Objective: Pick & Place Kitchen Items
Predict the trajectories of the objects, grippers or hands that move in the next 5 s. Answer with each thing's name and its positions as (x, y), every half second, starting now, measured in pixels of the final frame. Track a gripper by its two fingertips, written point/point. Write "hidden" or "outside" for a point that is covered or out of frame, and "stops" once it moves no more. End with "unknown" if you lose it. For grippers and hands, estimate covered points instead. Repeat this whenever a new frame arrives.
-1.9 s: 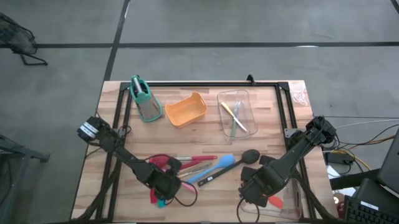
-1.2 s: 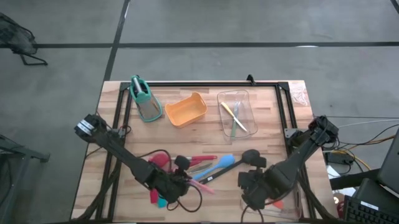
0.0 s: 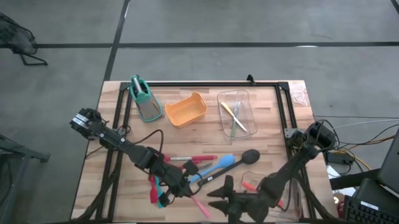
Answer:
pink spatula: (195, 200) (200, 197) (201, 197) (201, 196) (202, 195) (206, 193) hidden hidden hidden (269, 196) (272, 197)
robot's left gripper: (193, 194)/(191, 196) (197, 190)/(196, 191) (197, 189)/(196, 191) (197, 189)/(196, 191) (199, 188)/(197, 191) (202, 180)/(198, 189) (198, 180)/(194, 188) (195, 179)/(191, 187) (189, 179)/(185, 187) (176, 180)/(173, 188) (163, 177)/(160, 184)
robot's right gripper: (208, 202)/(207, 194) (204, 209)/(202, 203) (203, 210)/(203, 207) (203, 209)/(203, 206) (203, 206)/(202, 205) (206, 199)/(206, 198) (225, 195)/(225, 194) (249, 190)/(249, 189) (264, 190)/(265, 189) (264, 187)/(266, 181) (260, 189)/(264, 179)

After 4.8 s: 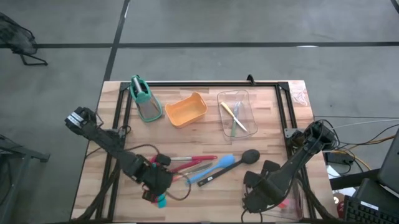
teal spatula: (159, 190) (159, 190) (159, 190) (159, 190) (160, 188) (165, 185) (172, 186) (180, 185) stops
robot's left gripper: (167, 178)/(164, 185) (161, 177)/(158, 184) (160, 177)/(157, 183) (159, 178)/(155, 184) (159, 178)/(157, 181) (162, 179)/(161, 180) (168, 184)/(168, 184) (173, 181)/(173, 181) stops
robot's right gripper: (262, 189)/(265, 180) (260, 190)/(264, 178) (260, 191)/(264, 178) (260, 190)/(264, 179) (260, 190)/(263, 180) (259, 191)/(263, 180) (259, 190)/(262, 180) (254, 188)/(256, 180) (253, 187)/(254, 180) (252, 185)/(253, 181) (252, 185)/(252, 183)

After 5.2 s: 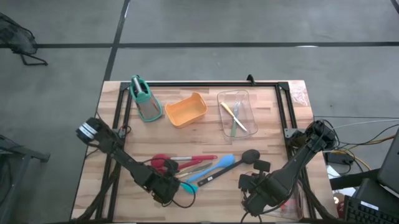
teal spatula: (179, 184) (190, 183) (194, 193) (198, 201) (201, 199) (202, 197) (202, 197) (203, 198) (204, 195) (209, 191) (225, 189)
robot's left gripper: (175, 180)/(175, 181) (186, 179)/(185, 181) (194, 195)/(193, 196) (198, 193)/(196, 195) (199, 190)/(198, 191) (199, 189)/(198, 191) (202, 187)/(199, 192) (207, 182)/(203, 190) (202, 180)/(198, 189) (200, 189)/(196, 197) (200, 189)/(196, 198)
robot's right gripper: (251, 185)/(252, 183) (242, 181)/(242, 178) (219, 186)/(220, 179) (209, 207)/(209, 197) (207, 209)/(206, 202) (205, 204)/(205, 203) (206, 204)/(206, 203) (206, 204)/(206, 203) (206, 200)/(206, 199) (206, 193)/(206, 192) (217, 184)/(217, 183)

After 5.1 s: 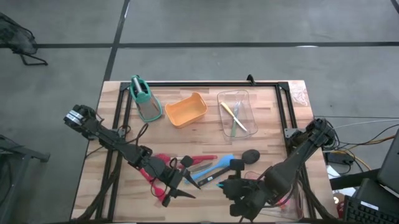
teal spatula: (228, 189) hidden hidden hidden hidden (252, 185) (253, 184) (259, 188) (264, 190) (264, 190) hidden
robot's right gripper: (219, 185)/(219, 184) (235, 178)/(235, 177) (241, 181)/(241, 180) (249, 184)/(249, 184) (254, 185)/(254, 185) (261, 188)/(261, 187) (275, 198)/(275, 197) (281, 195)/(282, 192) (278, 200)/(280, 193) (253, 187)/(253, 184) (227, 180)/(227, 180)

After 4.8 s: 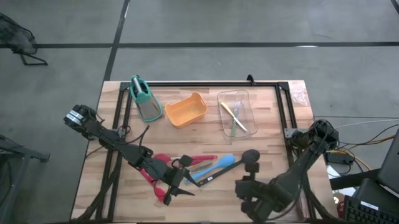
robot's left gripper: (199, 186)/(195, 194) (192, 184)/(189, 192) (164, 192)/(161, 199) (162, 192)/(160, 201) (163, 190)/(159, 200) (162, 189)/(159, 198) (162, 188)/(159, 196) (162, 192)/(162, 194) (167, 197)/(165, 202) (167, 189)/(164, 200) (162, 183)/(161, 190)
robot's right gripper: (236, 182)/(236, 182) (221, 175)/(221, 175) (217, 175)/(217, 175) (215, 174)/(215, 174) (214, 175)/(214, 174) stops

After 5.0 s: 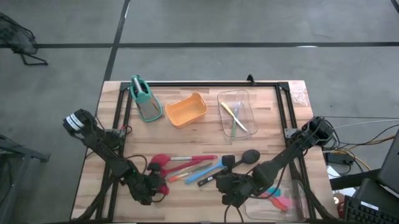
crimson spatula: (153, 181) (156, 183) (155, 189) (152, 189) (152, 189) (151, 189) (148, 189) (146, 188) (146, 187) (148, 188) (151, 189)
robot's left gripper: (162, 183)/(161, 190) (165, 193)/(165, 193) (162, 199)/(162, 199) (156, 197)/(156, 200) (165, 195)/(162, 204) (162, 193)/(158, 202) (159, 202)/(159, 202) (160, 202)/(160, 202) (147, 186)/(147, 188) (148, 184)/(146, 191) (153, 192)/(153, 193)

